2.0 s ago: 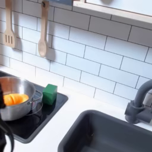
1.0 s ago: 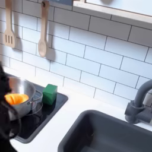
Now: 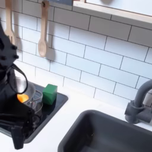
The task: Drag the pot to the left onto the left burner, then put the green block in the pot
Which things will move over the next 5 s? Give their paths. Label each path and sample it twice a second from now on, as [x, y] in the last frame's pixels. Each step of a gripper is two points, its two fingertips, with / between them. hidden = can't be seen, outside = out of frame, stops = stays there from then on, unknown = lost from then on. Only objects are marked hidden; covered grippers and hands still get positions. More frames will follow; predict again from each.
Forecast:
gripper: outside/[20, 141] outside/[19, 131] outside/[16, 113] outside/[11, 103] outside/[11, 100] outside/[9, 96] outside/[9, 89] outside/[10, 85] outside/[11, 85] outside/[12, 89] outside/[11, 91]

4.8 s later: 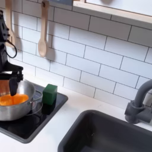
steel pot: [11, 99] [11, 99] [11, 99] [11, 99] [11, 98] [10, 98] [8, 97] [6, 96] [4, 94] [2, 93] [2, 92]
orange toy food: [14, 100] [14, 100] [14, 100] [14, 100] [11, 99] [8, 98] [6, 97] [4, 95] [2, 93] stops
gripper: outside/[11, 90] outside/[12, 91] outside/[14, 94] outside/[14, 93] outside/[13, 97] outside/[8, 91] outside/[5, 88] outside/[2, 86] outside outside outside

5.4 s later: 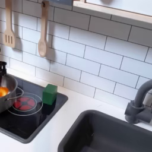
gripper: outside outside/[0, 77] outside/[1, 74] outside/[3, 73] outside/[13, 82] outside/[20, 94] [1, 103]/[25, 106] outside/[23, 112] [0, 112]/[23, 114] [12, 108]/[34, 110] [19, 103]/[40, 105]

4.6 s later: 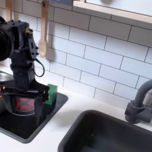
gripper: [14, 107]/[36, 109] [19, 102]/[40, 104] [25, 99]/[45, 101] [28, 97]/[47, 99] [28, 96]/[47, 97] [28, 95]/[47, 96] [29, 96]/[48, 98] [33, 97]/[52, 98] [36, 96]/[54, 97] [37, 95]/[55, 96] [38, 94]/[56, 95]

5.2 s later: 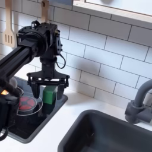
green block: [50, 94] [50, 94] [50, 94] [49, 93] [50, 93] [50, 92] [50, 90] [48, 91] [39, 96] [28, 103] [23, 108]
gripper: [38, 94]/[56, 95] [38, 95]/[56, 96] [42, 98]/[52, 99] [42, 98]/[51, 99] [42, 98]/[51, 98] [43, 95]/[52, 96] [45, 93]/[54, 94] [43, 96]/[53, 96] [33, 102]/[43, 103] [21, 108]/[32, 109] [15, 114]/[26, 115]

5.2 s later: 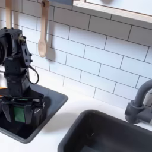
green block: [21, 110] [20, 111] [19, 112] [21, 113] [22, 115] [23, 117] [24, 118] stops
gripper: [14, 116]/[25, 117] [13, 117]/[24, 118] [12, 117]/[23, 118] [15, 119]/[26, 120] [14, 120]/[26, 122] [10, 120]/[31, 123] [10, 119]/[31, 122] [13, 112]/[34, 115] [14, 111]/[34, 114] [18, 114]/[29, 116] [19, 115]/[30, 116]

